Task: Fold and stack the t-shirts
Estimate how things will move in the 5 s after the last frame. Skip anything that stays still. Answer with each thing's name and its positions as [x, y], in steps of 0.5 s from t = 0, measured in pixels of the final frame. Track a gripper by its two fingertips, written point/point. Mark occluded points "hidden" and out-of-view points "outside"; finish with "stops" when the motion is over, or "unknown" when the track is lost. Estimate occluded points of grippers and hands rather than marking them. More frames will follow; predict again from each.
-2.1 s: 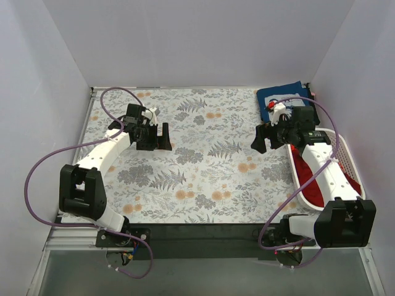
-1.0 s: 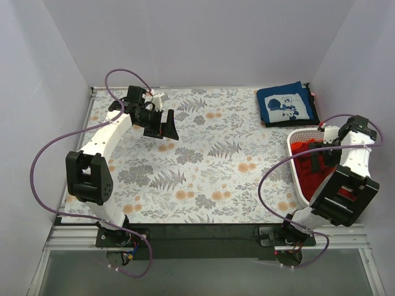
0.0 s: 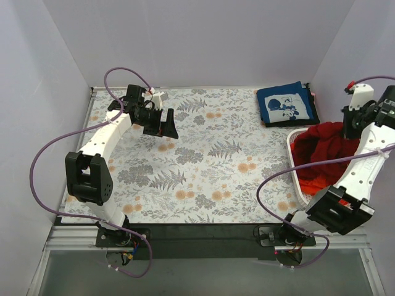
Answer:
dark red t-shirt: [325, 152] [289, 101] [224, 100] [202, 143] [200, 148] [200, 147] [199, 141] [190, 122] [183, 124] [179, 129] [185, 138]
robot's left gripper: [162, 136]/[178, 137] [150, 124]/[166, 122] [137, 119]/[152, 114] [142, 138]/[158, 139] [157, 154]/[169, 158] [157, 151]/[165, 154] [146, 136]/[147, 136] [122, 103]/[123, 103] [103, 114]/[104, 114] [120, 154]/[121, 154] [121, 154]/[122, 154]
robot's right gripper: [342, 133]/[342, 133] [311, 72]/[311, 72] [238, 70]/[239, 70] [238, 132]/[246, 127] [228, 178]/[232, 171] [225, 176]/[226, 175] [237, 140]/[237, 140] [256, 90]/[256, 90] [268, 106]/[268, 106] [210, 131]/[216, 117] [191, 140]/[195, 129]

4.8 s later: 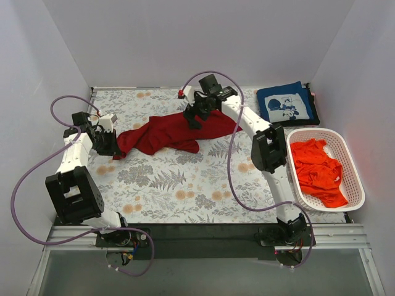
dark red t-shirt: [179, 129] [192, 147] [205, 164] [205, 165] [205, 165] [205, 164] [205, 158] [201, 127] [198, 118] [198, 136] [197, 146]
robot's left gripper: [121, 154]/[122, 154] [121, 154]/[122, 154] [130, 160]/[131, 160] [132, 164]/[133, 164] [132, 167]/[133, 167] [132, 167]/[133, 167] [132, 167]/[133, 167] [111, 110]/[112, 110] [108, 93]/[109, 93] [152, 173]/[153, 174] [145, 175]/[151, 182]
robot's right gripper: [190, 128]/[197, 114] [200, 137]/[200, 137] [222, 163]/[225, 150] [181, 146]/[183, 135] [177, 154]/[179, 144] [180, 157]/[181, 153] [181, 141]/[181, 141] [247, 66]/[247, 66] [264, 41]/[264, 41] [270, 108]/[270, 108] [271, 123]/[271, 123]

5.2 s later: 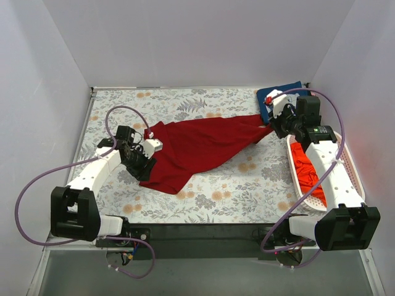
dark red t-shirt: [197, 146] [197, 146] [199, 139] [203, 120] [203, 65] [193, 61] [183, 82] [190, 134] [193, 178] [188, 171] [183, 165]
robot's left gripper: [143, 174]/[149, 180] [142, 177]/[148, 184] [146, 183]/[147, 184] [125, 92]/[127, 93] [91, 22]/[93, 22] [74, 28]/[76, 28] outside [39, 46]/[42, 47] [115, 121]/[117, 122] [118, 115]/[119, 115] [114, 107]/[126, 107]
robot's right gripper: [271, 125]/[271, 125] [271, 127]/[271, 127] [271, 133]/[271, 133] [270, 67]/[270, 67] outside [295, 5]/[295, 5] [357, 16]/[357, 16] [320, 29]/[320, 29] [256, 98]/[256, 98] [243, 92]/[243, 92] [237, 94]/[250, 82]

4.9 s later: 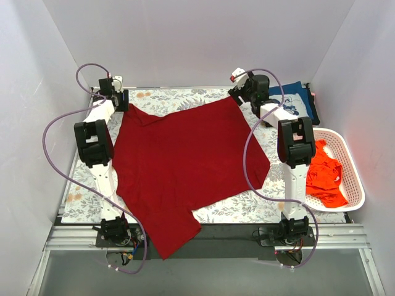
dark red t-shirt: [183, 165] [183, 165] [183, 165] [183, 165] [183, 165] [183, 165] [184, 165] [184, 165] [184, 164] [187, 166] [189, 171]
robot's left gripper: [114, 108]/[126, 108] [118, 120]/[129, 120] [126, 158]/[135, 157] [127, 160]/[136, 159] [127, 163]/[135, 162] [127, 163]/[135, 162] [127, 163]/[135, 162] [128, 162]/[129, 162] [122, 155]/[130, 154] [124, 166]/[132, 165] [126, 173]/[133, 173]
robot's right gripper: [236, 94]/[248, 83] [243, 100]/[253, 88] [255, 148]/[257, 145] [260, 170]/[261, 168] [274, 173]/[277, 169] [253, 169]/[258, 160] [261, 175]/[262, 173] [276, 179]/[277, 177] [273, 166]/[277, 161] [261, 167]/[262, 165] [269, 195]/[270, 194]

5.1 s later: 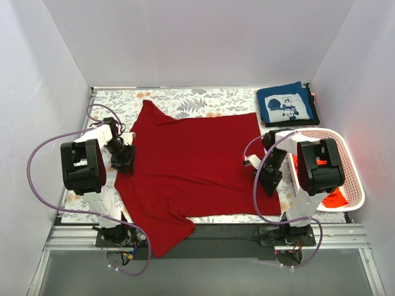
dark red t-shirt: [189, 172] [189, 172] [189, 172] [189, 172] [189, 172] [189, 172] [190, 172] [190, 172] [192, 172] [193, 172] [193, 179]
robot's left gripper: [126, 173]/[133, 173] [129, 119]/[137, 119] [133, 118]/[141, 117] [134, 117]/[142, 116] [133, 117]/[141, 116] [135, 116]/[143, 115] [140, 116]/[147, 116] [145, 116]/[146, 116] [145, 117]/[146, 117] [140, 116]/[141, 116] [140, 132]/[141, 132]
robot's right gripper: [269, 196]/[271, 194] [253, 125]/[257, 119] [248, 108]/[254, 101] [248, 114]/[256, 108] [248, 116]/[256, 111] [251, 115]/[251, 115] [251, 115]/[251, 115] [252, 116]/[252, 116] [258, 109]/[258, 109] [259, 114]/[259, 114] [262, 125]/[262, 125]

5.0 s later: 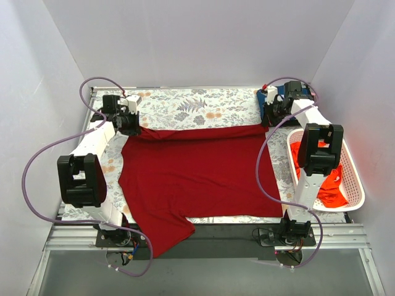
robot's left gripper: [140, 132]/[141, 132] [141, 152]/[142, 152] [139, 146]/[140, 146] [139, 157]/[140, 157] [138, 160]/[142, 162] [138, 143]/[145, 145] [137, 145]/[145, 146] [130, 142]/[139, 143] [130, 139]/[137, 139] stops
robot's right gripper: [262, 125]/[262, 125] [262, 137]/[262, 137] [263, 138]/[263, 138] [264, 144]/[264, 144] [263, 148]/[265, 147] [259, 145]/[262, 142] [247, 154]/[250, 151] [245, 156]/[248, 151] [191, 146]/[193, 139] [162, 164]/[164, 157] [162, 158]/[162, 158]

